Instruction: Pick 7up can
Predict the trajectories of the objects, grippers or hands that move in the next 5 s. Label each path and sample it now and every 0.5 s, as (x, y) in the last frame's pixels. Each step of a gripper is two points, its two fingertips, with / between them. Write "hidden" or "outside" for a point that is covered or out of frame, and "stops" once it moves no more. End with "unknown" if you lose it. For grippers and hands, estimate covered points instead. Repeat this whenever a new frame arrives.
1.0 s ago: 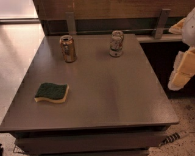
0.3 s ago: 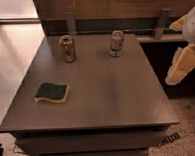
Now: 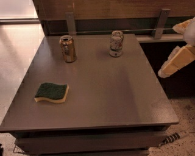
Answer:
robot gripper: (161, 75)/(174, 28) (143, 56)/(166, 22) (135, 48)/(160, 19) (130, 44)/(156, 18) (126, 41)/(152, 17) (119, 42)/(143, 21) (113, 44)/(135, 27) (109, 47)/(129, 30) (103, 47)/(121, 33) (104, 43)/(113, 35) (104, 42)/(111, 36)

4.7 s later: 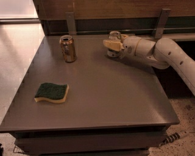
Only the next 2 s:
white 7up can: (114, 44) (114, 44) (114, 41) (116, 36) (118, 30)
robot gripper: (104, 42)/(112, 36) (104, 42)/(111, 36) (105, 39)/(112, 33) (106, 33)/(114, 27) (108, 28)/(115, 22)

